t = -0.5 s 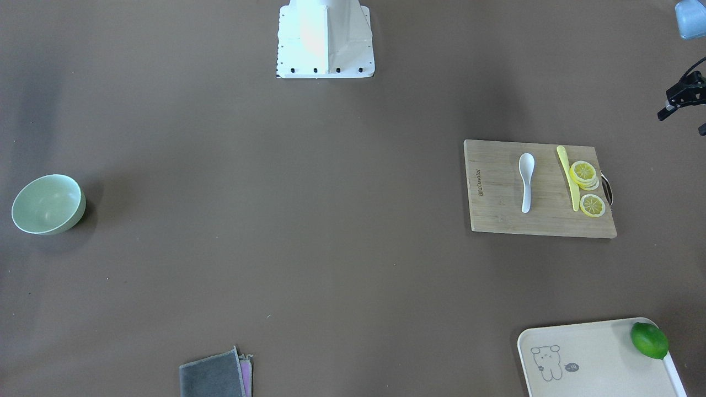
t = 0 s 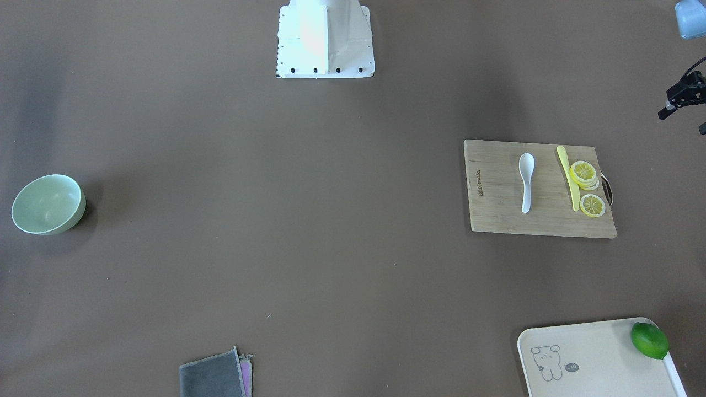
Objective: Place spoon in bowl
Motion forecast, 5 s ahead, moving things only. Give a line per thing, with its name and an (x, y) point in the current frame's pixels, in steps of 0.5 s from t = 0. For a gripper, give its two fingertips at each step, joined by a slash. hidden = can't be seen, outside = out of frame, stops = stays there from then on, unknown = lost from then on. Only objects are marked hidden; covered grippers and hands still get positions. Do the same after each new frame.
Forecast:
light green bowl: (49, 204) (49, 204) (49, 204) (49, 204) (49, 204) (49, 204) (49, 204) (49, 204) (90, 196) (151, 184) (253, 162)
robot's left gripper: (701, 131)/(663, 118) outside/(675, 120) outside/(677, 121) outside/(677, 121) outside/(676, 122) outside/(676, 124) outside/(677, 124) outside/(677, 124) outside/(673, 132) (654, 166)/(614, 161) (581, 188)/(544, 182)
robot's right gripper: outside outside outside outside outside (9, 208)/outside (28, 207)/outside (36, 208)/(10, 212) (41, 206)/(39, 206) (114, 190)/(112, 190) (242, 165)/(241, 165)

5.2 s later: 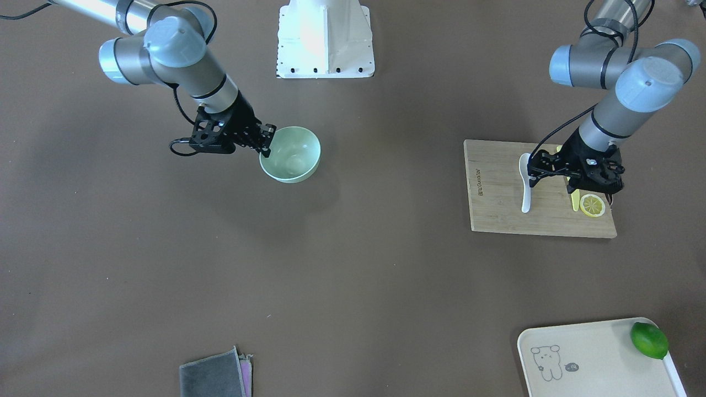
light green bowl: (290, 154) (305, 152) (320, 149) (327, 148) stops
white spoon: (526, 180) (526, 180) (526, 180) (494, 173) (436, 161) (378, 150) (358, 151) (346, 155) (334, 159) stops
robot's left gripper: (569, 192)/(534, 186) (553, 197)/(522, 192) (542, 195)/(519, 191) (530, 193)/(524, 192) (494, 189)/(487, 187) (386, 164)/(379, 163) (345, 151)/(337, 150) (372, 159)/(334, 156) (489, 179)/(449, 171) (617, 162)/(575, 151) (691, 139)/(647, 129)
robot's right gripper: (268, 156)/(266, 156) (302, 142)/(300, 142) (304, 141)/(302, 141) (312, 141)/(287, 140) (282, 144)/(247, 139) (210, 162)/(174, 157) (180, 168)/(143, 162) (165, 170)/(127, 165) (114, 183)/(72, 180) (44, 192)/outside outside

